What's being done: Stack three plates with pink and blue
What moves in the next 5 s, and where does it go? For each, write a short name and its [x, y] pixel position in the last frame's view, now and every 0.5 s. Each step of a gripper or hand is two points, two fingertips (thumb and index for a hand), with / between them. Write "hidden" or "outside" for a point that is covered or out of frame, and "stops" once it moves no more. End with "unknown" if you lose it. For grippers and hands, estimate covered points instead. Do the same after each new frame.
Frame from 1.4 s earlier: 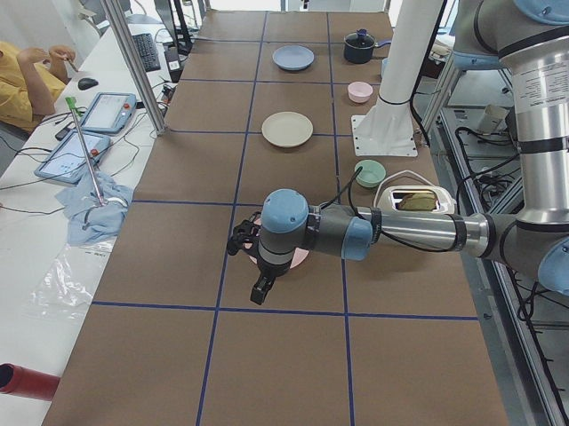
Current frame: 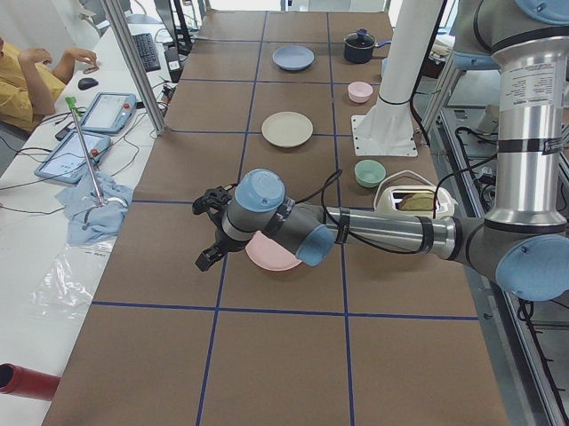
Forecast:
pink plate: [277, 241] [277, 241] [277, 241] [277, 241] [274, 226] [270, 208] [266, 191] [263, 154] [267, 135] [275, 129] [283, 124]
robot's left gripper: [205, 266]/[232, 247] [225, 273]/[243, 249] [252, 292]/[263, 267] [267, 285]/[274, 261] [271, 277]/[275, 264] [273, 265]/[273, 264] [266, 226]/[266, 225] [257, 170]/[257, 169] [276, 143]/[276, 143] [284, 141]/[284, 141] [284, 141]/[284, 140]
robot's right gripper: [287, 7]/[282, 2] [283, 16]/[279, 11] [282, 22]/[279, 16] stops

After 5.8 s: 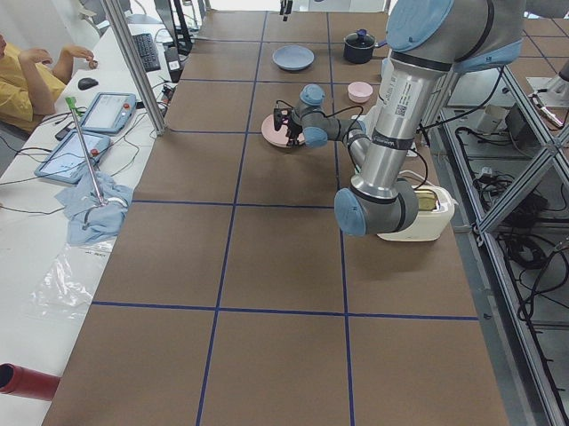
blue plate: [293, 58] [293, 58] [293, 58] [293, 58] [292, 58] [284, 62] [276, 66] [275, 80] [283, 104] [289, 124] [288, 125]
robot's left gripper: [288, 145]/[287, 138] [281, 153]/[284, 134] [270, 171]/[278, 152] [270, 172]/[278, 153] [269, 171]/[277, 153] [269, 171]/[277, 153] [251, 183]/[264, 166] [226, 226]/[247, 210] [223, 236]/[245, 220] stops
robot's right gripper: [283, 22]/[280, 17] [284, 26]/[281, 21] [288, 42]/[285, 36] [292, 48]/[289, 42] [293, 50]/[292, 47] [289, 50]/[289, 49] [275, 51]/[275, 51] [266, 73]/[266, 73] [280, 100]/[280, 100] [286, 106]/[286, 106] [287, 106]/[287, 106]

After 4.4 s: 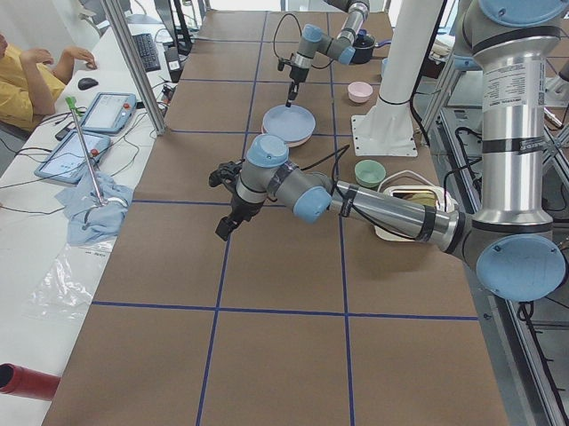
hand on the left: [45, 63]/[53, 61] [45, 63]/[53, 61] [45, 63]/[53, 61] [45, 63]/[53, 61] [45, 63]/[53, 61] [45, 63]/[53, 61] [45, 63]/[53, 61] [46, 63]/[54, 62] [47, 64]/[55, 62] [49, 76]/[57, 76] [52, 92]/[59, 95]
robot's left gripper: [224, 238]/[245, 221] [224, 239]/[246, 221] [225, 239]/[246, 221] [228, 248]/[249, 229] [232, 298]/[249, 273] [264, 320]/[272, 289] [266, 304]/[273, 272] [259, 297]/[267, 266] [262, 302]/[269, 270] stops
robot's right gripper: [286, 106]/[286, 106] [287, 106]/[287, 106] [286, 107]/[286, 104] [277, 94]/[278, 86] [260, 59]/[258, 49] [262, 30]/[258, 22] [282, 20]/[279, 12] [290, 7]/[288, 0] stops

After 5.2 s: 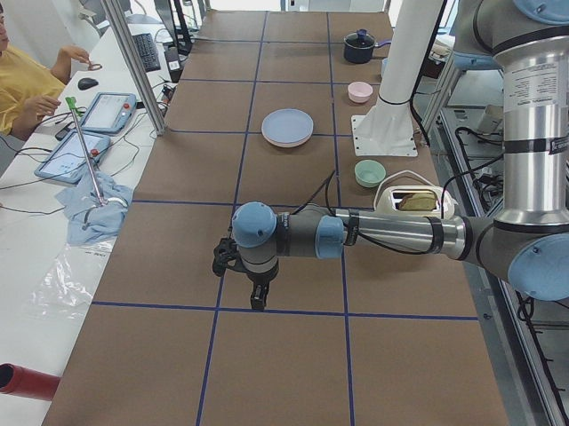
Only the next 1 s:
hand on the left: [53, 100]/[60, 104] [60, 99]/[67, 107] [67, 97]/[73, 110]

